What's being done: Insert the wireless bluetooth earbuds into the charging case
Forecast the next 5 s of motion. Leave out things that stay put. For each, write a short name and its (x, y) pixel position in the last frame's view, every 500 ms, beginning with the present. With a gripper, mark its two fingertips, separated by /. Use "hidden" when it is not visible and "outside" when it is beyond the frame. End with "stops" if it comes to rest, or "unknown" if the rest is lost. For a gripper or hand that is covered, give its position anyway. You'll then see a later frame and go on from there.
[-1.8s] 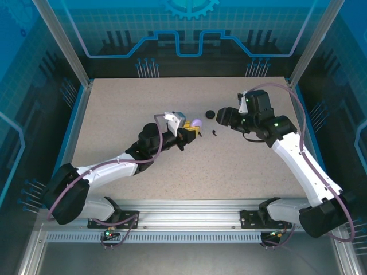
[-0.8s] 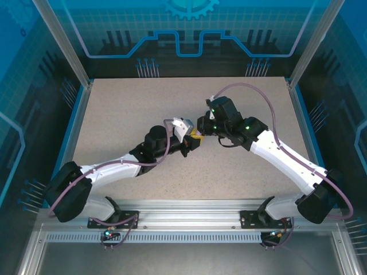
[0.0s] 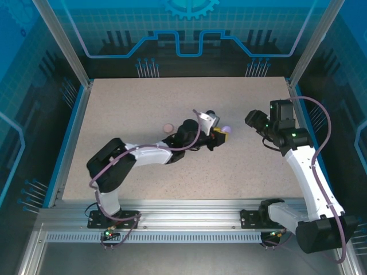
purple charging case: (226, 131) hidden (250, 140) (250, 141) (250, 142) (250, 142) hidden (250, 142) (250, 142) (250, 142) hidden
robot's left gripper: (225, 133)/(227, 135) (245, 139)/(248, 138) (248, 142)/(253, 140) (221, 140)/(234, 135) (188, 119)/(206, 118) (149, 121)/(167, 115) (140, 124)/(157, 115) (125, 126)/(137, 111) (126, 131)/(137, 115) (127, 130)/(138, 115) (129, 129)/(140, 114)
robot's right gripper: (250, 118)/(261, 126) (258, 121)/(269, 131) (258, 122)/(268, 132) (256, 122)/(267, 132) (230, 130)/(243, 137) (202, 129)/(214, 133) (177, 123)/(191, 125) (163, 128)/(177, 129) (163, 129)/(176, 130) (164, 128)/(172, 128) (167, 123)/(176, 123)

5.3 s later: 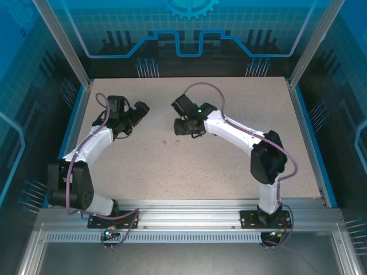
pink charging case: hidden hidden hidden (199, 166) (200, 166) (200, 166) (200, 152) (196, 120) (185, 119) (183, 120) (180, 120)
robot's left gripper: (134, 124)/(146, 110) (143, 123)/(156, 111) (145, 126)/(158, 114) (144, 126)/(157, 113) (144, 125)/(157, 113) (144, 125)/(157, 113) (146, 131)/(158, 120) (162, 130)/(172, 125) (173, 129)/(181, 128) (176, 125)/(182, 124) (177, 122)/(182, 122)
robot's right gripper: (179, 130)/(188, 129) (194, 163)/(202, 160) (195, 167)/(204, 163) (191, 163)/(206, 162) (193, 166)/(208, 165) (194, 166)/(204, 166) (196, 151)/(204, 152) (191, 113)/(198, 118) (181, 116)/(187, 122) (178, 116)/(184, 123) (176, 117)/(181, 124)

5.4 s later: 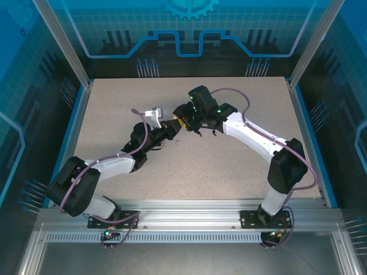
pink charging case: (178, 120) (178, 120) (181, 121) (188, 127) (189, 128) (188, 127) (187, 125) (186, 123) (185, 123) stops
robot's left gripper: (178, 120)/(181, 119) (179, 120)/(181, 119) (181, 123)/(183, 123) (188, 129)/(190, 129) (190, 130)/(191, 131) (189, 131)/(191, 132) (189, 130)/(191, 130) (186, 125)/(188, 126) (185, 123)/(187, 124) (183, 123)/(186, 124) (182, 122)/(185, 123)
robot's right gripper: (175, 116)/(181, 123) (176, 116)/(181, 123) (200, 110)/(209, 122) (202, 125)/(211, 126) (193, 131)/(200, 130) (199, 130)/(206, 131) (201, 122)/(211, 127) (184, 114)/(193, 126) (180, 116)/(185, 124) stops

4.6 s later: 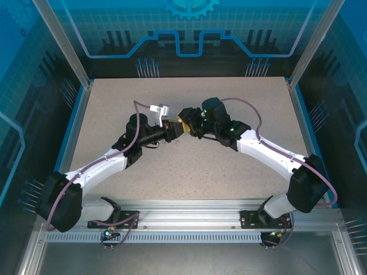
pink charging case: (182, 123) (183, 122) (184, 122) (186, 121) (189, 127) (192, 129) stops
robot's left gripper: (183, 123)/(186, 124) (182, 122)/(185, 123) (184, 121)/(187, 122) (185, 121)/(187, 121) (186, 128)/(188, 129) (190, 131)/(191, 132) stops
robot's right gripper: (180, 116)/(184, 123) (181, 115)/(185, 123) (181, 115)/(185, 122) (181, 111)/(188, 123) (214, 111)/(223, 120) (195, 134)/(205, 132) (198, 129)/(207, 128) (203, 131)/(211, 131) (196, 134)/(201, 133) (197, 131)/(202, 131) (195, 130)/(199, 130)

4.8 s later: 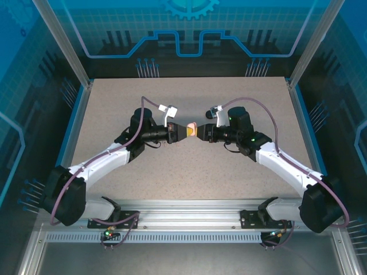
pink charging case: (192, 129) (192, 128) (192, 128) (194, 125) (198, 120) (196, 122) (193, 126) (193, 126) (192, 126) stops
robot's left gripper: (190, 130)/(191, 131) (190, 130)/(191, 130) (190, 130)/(191, 131) (186, 129)/(193, 132) (179, 116)/(188, 120) (184, 126)/(190, 128) (188, 129)/(192, 130) stops
robot's right gripper: (195, 131)/(200, 130) (195, 130)/(198, 130) (194, 130)/(195, 130) (198, 126)/(199, 126) (205, 121)/(206, 121) (199, 122)/(200, 122) (197, 124)/(198, 124) (195, 124)/(195, 124) (195, 125)/(195, 125) (196, 124)/(196, 124) (195, 124)/(197, 122)

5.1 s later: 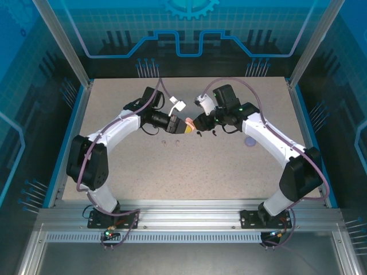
pink charging case: (189, 125) (166, 117) (148, 107) (146, 105) (147, 106) (149, 107) (151, 107) (153, 108) (166, 109) (172, 107) (175, 106)
pink earbud: (177, 142) (177, 142) (177, 142) (177, 142) (177, 142) hidden hidden hidden hidden hidden (180, 103)
robot's left gripper: (189, 130)/(190, 131) (168, 122)/(170, 123) (151, 110)/(154, 111) (150, 108)/(153, 109) (150, 109)/(153, 110) (150, 110)/(153, 111) (151, 111)/(154, 112) (156, 111)/(159, 112) (168, 112)/(171, 115) (175, 109)/(178, 113) (177, 107)/(181, 111)
robot's right gripper: (195, 123)/(199, 119) (200, 116)/(210, 114) (185, 136)/(195, 136) (177, 138)/(185, 138) (175, 142)/(183, 142) (177, 142)/(182, 142) (178, 142)/(180, 142) (181, 127)/(182, 127) (199, 100)/(201, 101) (196, 87)/(198, 87) (180, 98)/(181, 97)

